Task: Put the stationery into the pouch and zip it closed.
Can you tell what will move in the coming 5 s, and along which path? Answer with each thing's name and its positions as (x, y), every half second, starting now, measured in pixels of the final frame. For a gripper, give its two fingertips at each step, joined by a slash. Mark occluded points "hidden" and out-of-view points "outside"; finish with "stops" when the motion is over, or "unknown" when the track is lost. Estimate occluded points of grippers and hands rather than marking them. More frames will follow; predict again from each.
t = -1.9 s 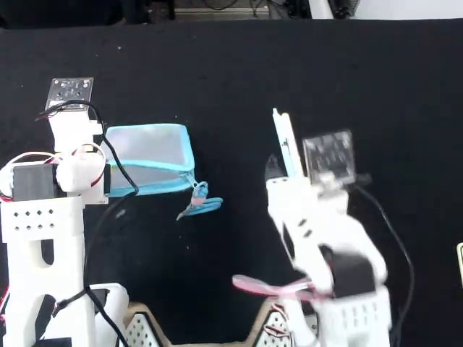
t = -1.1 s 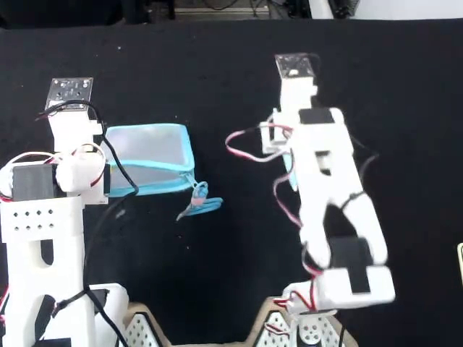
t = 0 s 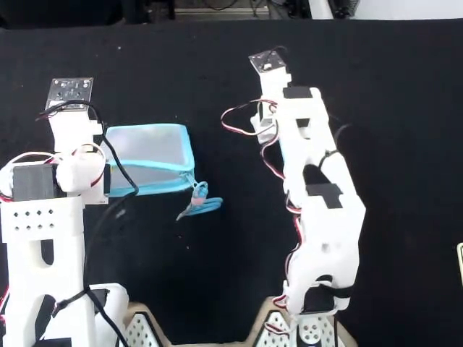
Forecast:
light blue pen: (286, 150) hidden (298, 170) (342, 205) hidden (357, 213) (362, 216) hidden hidden hidden hidden
right gripper: (276, 140)/(290, 135) (278, 148)/(287, 143) (288, 157)/(297, 152) (334, 191)/(343, 188) (349, 204)/(358, 202) (347, 196)/(356, 193) (356, 194)/(365, 192) (361, 203)/(370, 202) (358, 210)/(368, 209) (355, 215)/(367, 215) (354, 212)/(369, 212)

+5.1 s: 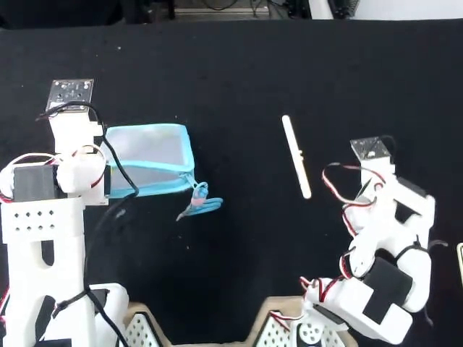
right gripper: (354, 211)/(369, 211) (354, 205)/(368, 205) (348, 208)/(362, 208) (344, 209)/(359, 209) (345, 207)/(361, 208) (346, 206)/(362, 207) (349, 205)/(365, 207) (352, 204)/(367, 207) (350, 204)/(365, 206) (343, 207)/(358, 208) (344, 211)/(356, 211)

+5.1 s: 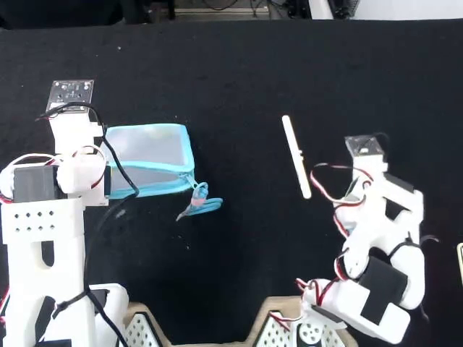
light blue pen: (349, 228) (349, 228) (336, 199) (245, 183) (179, 179) (158, 175) (168, 166) (171, 160) (159, 163) (149, 176) (149, 169)
right gripper: (344, 212)/(355, 212) (343, 210)/(353, 209) (326, 182)/(337, 179) (231, 180)/(248, 168) (166, 182)/(182, 166) (146, 180)/(161, 165) (155, 169)/(171, 155) (159, 162)/(175, 150) (149, 167)/(162, 154) (135, 192)/(143, 175) (160, 180)/(174, 160)

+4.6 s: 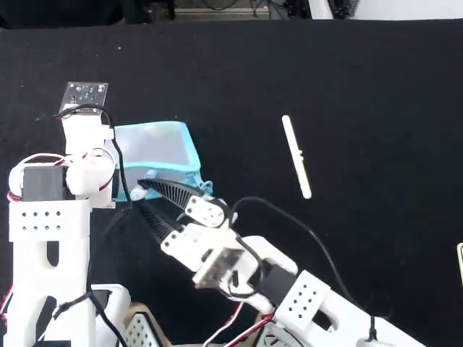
light blue pen: (148, 180) (149, 166) (150, 158) stops
white pen: (297, 157) (297, 157) (297, 157) hidden (297, 157) (296, 156) (294, 155) (291, 152) (291, 151) (290, 149) (285, 154)
right gripper: (132, 200)/(140, 181) (166, 176)/(182, 154) (220, 144)/(248, 127) (274, 119)/(307, 113) (280, 121)/(304, 117) (280, 127)/(298, 122) (282, 134)/(293, 130) (279, 134)/(289, 130) (279, 130)/(288, 126) (278, 126)/(288, 122) (272, 128)/(282, 124)

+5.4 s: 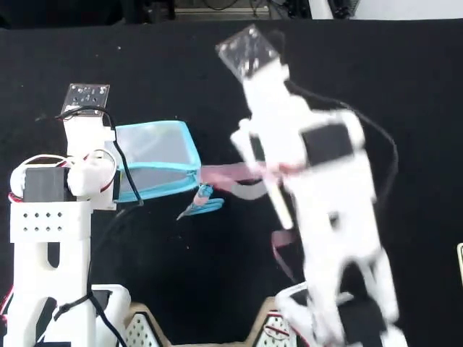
white pen: (267, 176) (208, 190) (165, 192) (160, 183) (156, 166) (150, 153) stops
right gripper: (248, 149)/(259, 143) (191, 187)/(205, 171) (155, 198)/(167, 181) (158, 192)/(169, 173) (172, 190)/(185, 171) (187, 197)/(205, 174) (192, 205)/(214, 174) (191, 203)/(212, 171) (199, 194)/(218, 170) (201, 191)/(219, 170) (200, 190)/(217, 171)

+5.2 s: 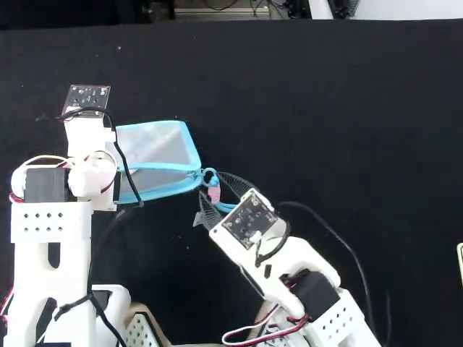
right gripper: (200, 190)/(216, 172) (208, 185)/(226, 164) (213, 181)/(233, 159) (205, 184)/(221, 165) (198, 193)/(222, 166) (193, 196)/(221, 168) (192, 190)/(213, 171) (194, 192)/(211, 175) (194, 201)/(210, 186) (182, 214)/(198, 196) (175, 221)/(191, 202)

